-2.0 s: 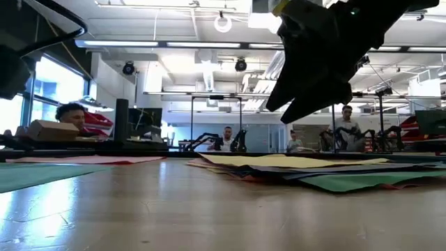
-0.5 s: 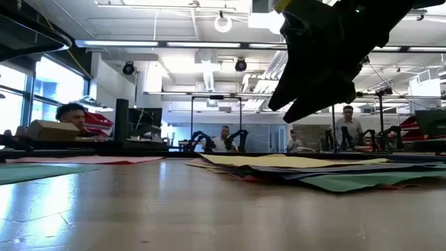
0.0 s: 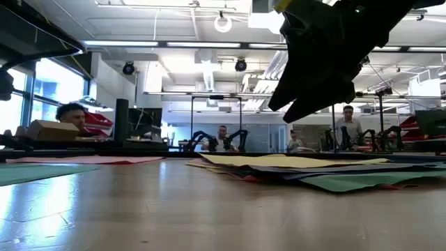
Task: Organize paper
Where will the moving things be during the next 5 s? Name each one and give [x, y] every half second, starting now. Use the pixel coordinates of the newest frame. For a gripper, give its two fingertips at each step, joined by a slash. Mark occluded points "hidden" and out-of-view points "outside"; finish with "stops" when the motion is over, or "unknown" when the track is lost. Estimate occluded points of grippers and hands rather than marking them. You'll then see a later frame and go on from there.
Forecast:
yellow paper sheet: [287, 161] [287, 161] [287, 161] [287, 161] [286, 161] [279, 161] [270, 161] [268, 161] [260, 158] [251, 131] [248, 92]
black paper sheet: [324, 167] [324, 167] [324, 167] [324, 167] [323, 167] [312, 167] [292, 167] [290, 166] [288, 166] [285, 165] [272, 164]
blue paper sheet: [341, 172] [341, 172] [341, 172] [341, 172] [340, 172] [329, 172] [306, 171] [305, 171] [303, 171] [301, 171] [285, 171]
green paper sheet: [366, 178] [366, 178] [366, 178] [366, 178] [364, 178] [352, 178] [324, 177] [323, 177] [323, 177] [322, 177] [303, 177]
red paper sheet: [387, 183] [387, 183] [387, 183] [387, 183] [386, 183] [378, 182] [362, 181] [362, 181] [362, 181] [362, 181] [348, 181]
left gripper: outside outside outside outside [115, 110]/[119, 103] [194, 173]/[199, 156] [204, 173]/[213, 147] [203, 168]/[214, 144] [204, 158]/[213, 142] [206, 108]/[209, 104] [206, 40]/[209, 37]
right gripper: [271, 109]/[286, 122] [268, 101]/[283, 113] [271, 69]/[284, 87] [283, 77]/[298, 89] [346, 133]/[349, 135] [359, 159]/[365, 161] [346, 158]/[352, 159] [338, 159]/[344, 160] [336, 156]/[342, 157] [348, 155]/[354, 157] [350, 159]/[357, 160]

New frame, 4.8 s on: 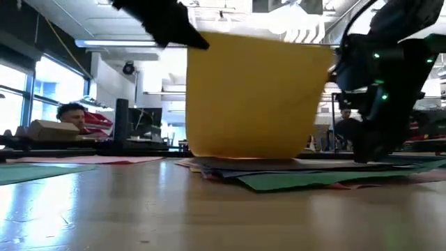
yellow paper sheet: [252, 100] [241, 80] [234, 62] [232, 45] [276, 64] [304, 98] [331, 126] [356, 144] [382, 162] [387, 165] [378, 165]
black paper sheet: [282, 165] [257, 164] [238, 166] [226, 171] [223, 174] stops
blue paper sheet: [298, 171] [265, 171] [241, 175] [226, 185] [223, 190] stops
green paper sheet: [321, 177] [277, 177] [243, 184] [220, 200] [213, 211] stops
red paper sheet: [361, 181] [328, 181] [298, 191] [272, 215] [272, 231] stops
left gripper: [206, 49]/[209, 45] [206, 27]/[209, 24] [212, 16]/[214, 13] [223, 16]/[226, 13] [273, 38]/[277, 32] [301, 65]/[305, 60] [321, 90]/[325, 86] [328, 111]/[332, 107] [334, 133]/[340, 128] [237, 45]/[241, 39] [178, 9]/[181, 4]
right gripper: [358, 162]/[364, 162] [339, 154]/[345, 156] [330, 155]/[337, 155] [333, 164]/[343, 162] [354, 85]/[362, 97] outside outside outside [380, 149]/[385, 151] [369, 161]/[374, 162] [356, 165]/[361, 165]

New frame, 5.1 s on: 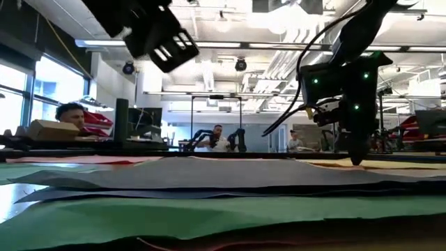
black paper sheet: [223, 174] [223, 174] [223, 174] [223, 174] [223, 174] [223, 174] [223, 174] [223, 174] [223, 174] [224, 170] [230, 151]
left gripper: [169, 6]/[172, 1] outside outside [169, 43]/[173, 38] [146, 43]/[150, 37] [128, 47]/[133, 39] [173, 61]/[171, 44] [218, 95]/[220, 79] [237, 137]/[240, 125] [248, 171]/[251, 164] [247, 173]/[249, 167]
right gripper: [354, 165]/[358, 165] [347, 144]/[351, 145] [326, 117]/[330, 119] [285, 86]/[289, 96] [238, 68]/[245, 81] [212, 52]/[219, 63] [251, 59]/[290, 84] [281, 73]/[325, 96] [304, 107]/[357, 146] [315, 134]/[375, 190] [282, 116]/[325, 164]

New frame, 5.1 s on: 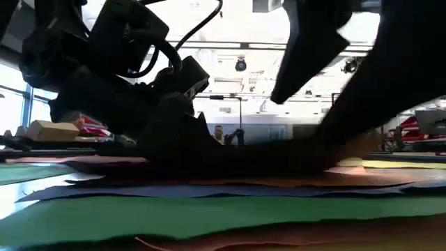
black paper sheet: [226, 160] [229, 173] [222, 177] [225, 174] [229, 171] [230, 169] [233, 168] [246, 162] [229, 126] [218, 104] [222, 111]
red paper sheet: [272, 231] [272, 233] [272, 235] [269, 226] stops
left gripper: [247, 173]/[249, 167] [247, 175]/[249, 168] [246, 176]/[249, 169] [246, 176]/[249, 169] [247, 176]/[249, 169] [246, 176]/[249, 169] [246, 173]/[249, 167] [248, 159]/[250, 152] outside outside outside
right gripper: [276, 102]/[317, 138] [267, 121]/[294, 159] [284, 143]/[332, 185] [285, 135]/[331, 175] [283, 134]/[326, 167] [291, 151]/[320, 169] [303, 170]/[313, 175] [295, 166]/[305, 169] [262, 101]/[268, 105] [230, 60]/[234, 63] [217, 76]/[222, 79]

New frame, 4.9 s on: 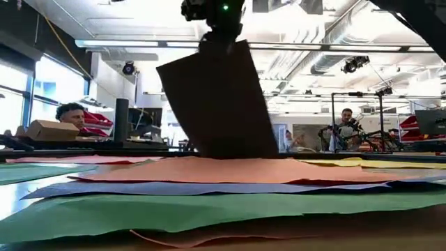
black paper sheet: [222, 105] [224, 135] [217, 149] [223, 148] [225, 148] [226, 149] [227, 153] stops
right gripper: [215, 63]/[220, 66] [224, 131]/[231, 134] [233, 152]/[243, 155] [240, 150]/[249, 153] [240, 146]/[248, 149] [242, 145]/[250, 147] [249, 154]/[261, 156] [249, 152]/[260, 155] [246, 141]/[256, 149] [243, 129]/[252, 142] [258, 107]/[277, 121]

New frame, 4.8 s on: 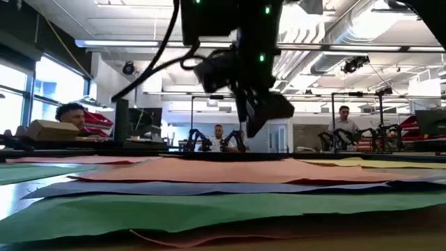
orange paper sheet: [230, 171] [230, 171] [230, 171] [230, 171] [230, 171] [233, 171] [237, 174] [240, 179] [240, 163] [254, 139] [253, 146]
blue paper sheet: [223, 185] [223, 185] [223, 185] [223, 185] [223, 185] [228, 185] [227, 189] [226, 199] [230, 185] [240, 162] [226, 189]
green paper sheet: [213, 206] [213, 206] [213, 206] [213, 206] [213, 206] [221, 205] [220, 211] [217, 224] [220, 224] [220, 218] [220, 214]
red paper sheet: [268, 223] [268, 223] [268, 223] [268, 223] [268, 223] [268, 218] [260, 232] hidden hidden hidden [270, 239]
left gripper: outside outside [137, 15]/[141, 8] [220, 80]/[210, 61] [217, 167]/[226, 161] [237, 120]/[242, 111] [240, 164]/[245, 156] [239, 178]/[243, 171] stops
right gripper: [241, 123]/[250, 137] [284, 83]/[318, 96] [327, 43]/[387, 54] [420, 103]/[445, 139] [368, 112]/[445, 174] [317, 148]/[358, 202] [303, 147]/[341, 200] [300, 157]/[337, 211] [301, 139]/[328, 185] [293, 108]/[310, 149] [300, 110]/[321, 131]

